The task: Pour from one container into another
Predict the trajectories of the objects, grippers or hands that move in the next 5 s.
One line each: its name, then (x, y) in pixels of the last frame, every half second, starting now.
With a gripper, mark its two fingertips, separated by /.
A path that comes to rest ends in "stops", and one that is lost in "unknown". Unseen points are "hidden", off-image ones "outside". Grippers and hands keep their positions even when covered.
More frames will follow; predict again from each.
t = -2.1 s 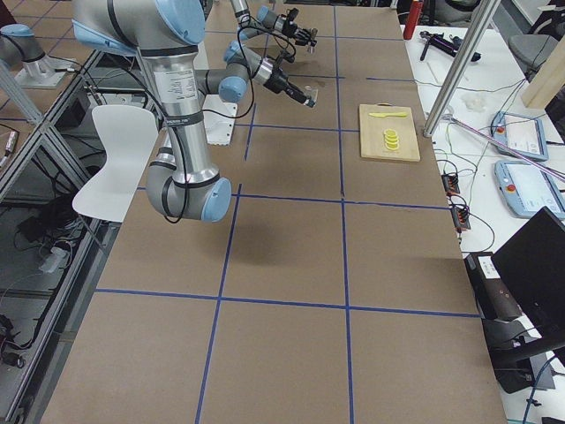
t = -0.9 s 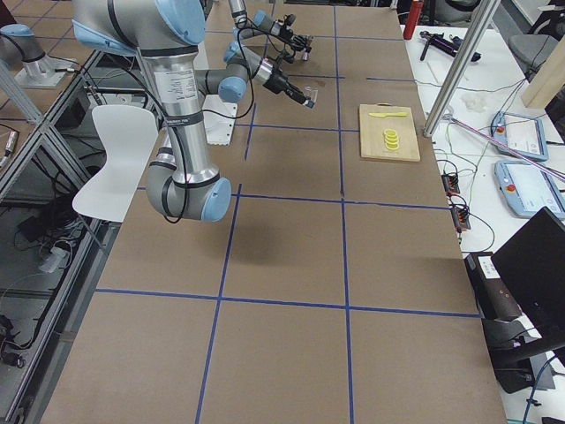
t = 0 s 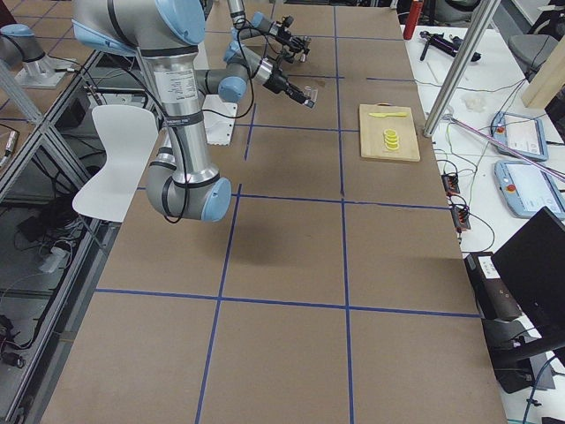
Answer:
small clear glass beaker: (311, 95) (311, 95) (311, 95) (310, 95) (309, 99) (307, 103) (304, 110) (301, 125) (299, 144) (298, 164) (297, 182)
robot's left gripper: (306, 56)/(305, 58) (306, 53)/(303, 58) (304, 51)/(300, 58) (299, 44)/(294, 51) (292, 43)/(285, 49) (284, 41)/(275, 46) (293, 32)/(284, 39) (313, 21)/(306, 29) (325, 16)/(321, 24) (330, 9)/(327, 16) (331, 6)/(328, 14)
robot's right gripper: (310, 102)/(313, 106) (310, 102)/(313, 106) (310, 102)/(313, 105) (310, 101)/(313, 105) (310, 102)/(313, 106) (309, 107)/(311, 112) (305, 117)/(306, 123) (303, 131)/(303, 137) (304, 151)/(305, 159) (302, 173)/(302, 182) (299, 183)/(299, 192)

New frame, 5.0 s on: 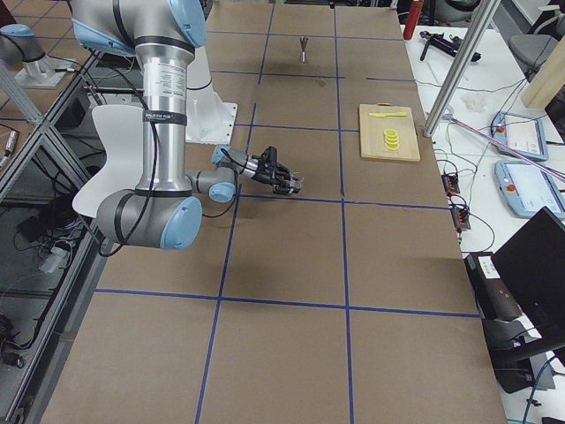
small clear glass beaker: (297, 182) (295, 185) (293, 188) (292, 195) (291, 199) (290, 200) (290, 200) (290, 200) (290, 200) (290, 200) hidden
robot's right gripper: (299, 183)/(299, 192) (296, 184)/(297, 193) (295, 188)/(296, 197) (294, 196)/(294, 205) (294, 198)/(294, 208) (291, 192)/(292, 210) (284, 189)/(285, 208) (269, 191)/(271, 210) (263, 202)/(265, 222) (269, 211)/(272, 231) (281, 223)/(285, 246)

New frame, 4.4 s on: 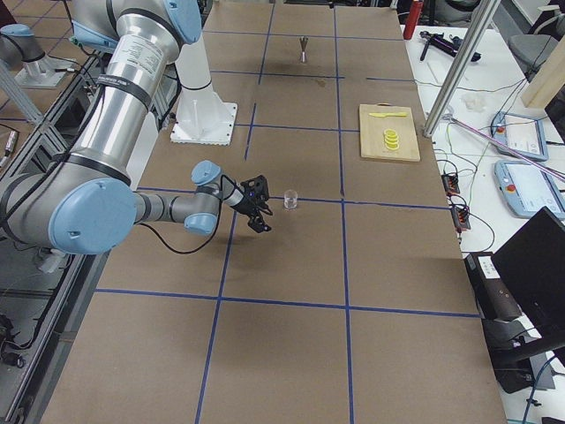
robot's left gripper: (330, 6)/(328, 13) (330, 6)/(326, 14) outside/(326, 7) outside/(325, 0) outside outside outside outside/(310, 7) stops
robot's right gripper: (267, 209)/(270, 229) (277, 220)/(282, 243) (298, 238)/(304, 264) (321, 241)/(329, 270) (324, 243)/(332, 272) (324, 258)/(330, 288) (322, 265)/(327, 296) (317, 269)/(320, 299) (310, 260)/(314, 290) stops

